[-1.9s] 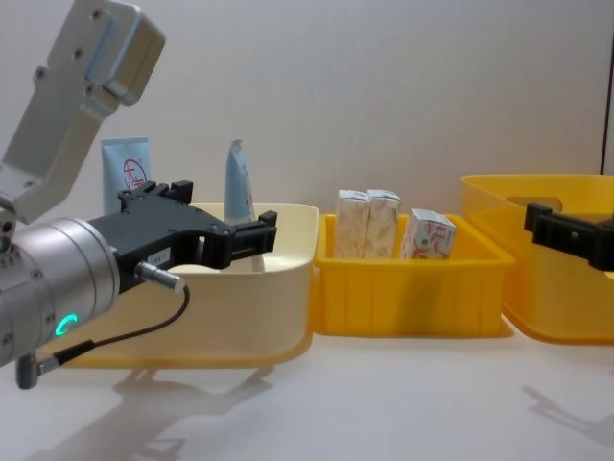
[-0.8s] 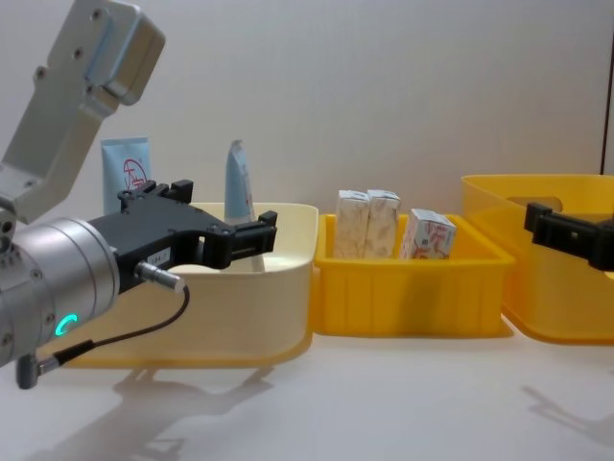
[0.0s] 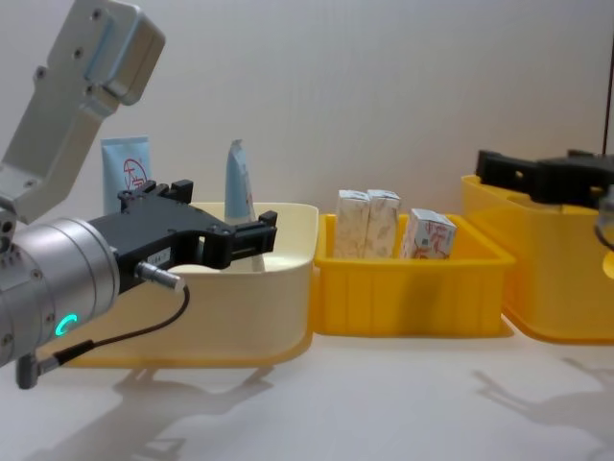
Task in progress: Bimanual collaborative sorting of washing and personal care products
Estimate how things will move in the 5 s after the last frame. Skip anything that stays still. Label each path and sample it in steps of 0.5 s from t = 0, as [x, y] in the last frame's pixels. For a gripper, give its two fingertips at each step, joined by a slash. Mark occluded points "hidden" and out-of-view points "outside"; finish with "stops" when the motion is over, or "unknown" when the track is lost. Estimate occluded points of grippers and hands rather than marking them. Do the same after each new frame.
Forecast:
red-patterned tissue pack: [423, 264] [423, 264] [423, 264] [423, 264] [423, 264] [421, 264] [416, 263] [411, 259] [408, 246] [406, 183] [454, 81]
right gripper: [482, 163]/[573, 160] [438, 180]/[498, 174] [405, 193]/[449, 184] [387, 202]/[435, 191] [371, 210]/[426, 198] [368, 219]/[429, 207] [376, 224]/[427, 215] [382, 223]/[424, 215] [380, 209]/[421, 202] [383, 147]/[422, 140] [430, 49]/[469, 46]

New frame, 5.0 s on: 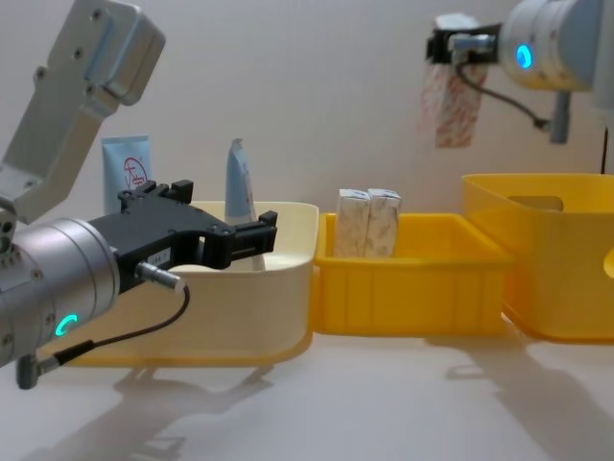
red-patterned tissue pack: [454, 81] [533, 88] [597, 94] hidden [607, 273] hidden hidden hidden hidden hidden hidden
left gripper: [187, 188]/[272, 221] [187, 188]/[272, 221] [187, 188]/[272, 221] [187, 188]/[272, 221] [189, 179]/[273, 211] [195, 170]/[275, 198] [197, 172]/[272, 197] [207, 180]/[276, 203] [220, 188]/[274, 207] [229, 192]/[267, 203] [234, 188]/[267, 198]
right gripper: [430, 49]/[469, 46] [507, 61]/[549, 59] [567, 81]/[612, 80] [558, 134]/[612, 133] [555, 146]/[612, 144] [555, 151]/[612, 148] stops

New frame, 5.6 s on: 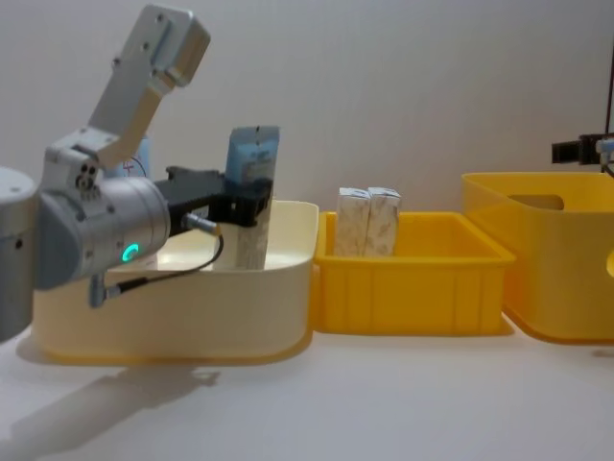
blue and white tube: [245, 220] [273, 139] [302, 83] [322, 54] [343, 31] [366, 18] [369, 22] [363, 35] [354, 42] [350, 43] [349, 43]
left gripper: [240, 184]/[267, 192] [269, 105]/[295, 111] [297, 48]/[323, 54] [315, 18]/[341, 23] [337, 0]/[363, 2] [358, 0]/[384, 0] [361, 0]/[387, 0] [360, 0]/[386, 0] [354, 0]/[380, 1] stops
right gripper: [555, 153]/[612, 150] [553, 152]/[612, 148] [541, 144]/[608, 138] [500, 125]/[574, 113] [453, 121]/[526, 102] [413, 135]/[482, 109] [356, 129]/[422, 100] [318, 105]/[387, 74] [304, 87]/[364, 59] [302, 80]/[349, 58] [304, 78]/[342, 60]

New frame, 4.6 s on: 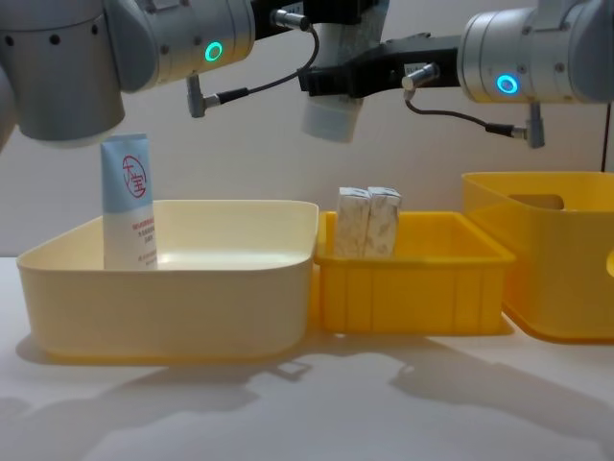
blue and white tube: [349, 43] [349, 43] [349, 43] [348, 44] [347, 44] [367, 38] [402, 27] [437, 17] [513, 3] [580, 20] [593, 94]
left gripper: [351, 0]/[377, 1] [351, 0]/[377, 2] [351, 0]/[377, 2] [351, 0]/[377, 2] [351, 0]/[377, 2] [345, 0]/[383, 2] [335, 0]/[393, 3] [325, 0]/[404, 4] stops
right gripper: [302, 79]/[346, 59] [304, 77]/[341, 60] [306, 75]/[337, 62] [308, 74]/[335, 63] [309, 74]/[334, 63] [331, 69]/[356, 58] [367, 61]/[393, 49] [403, 53]/[430, 39] [486, 41]/[513, 28] [556, 58]/[584, 46] [566, 105]/[609, 91]

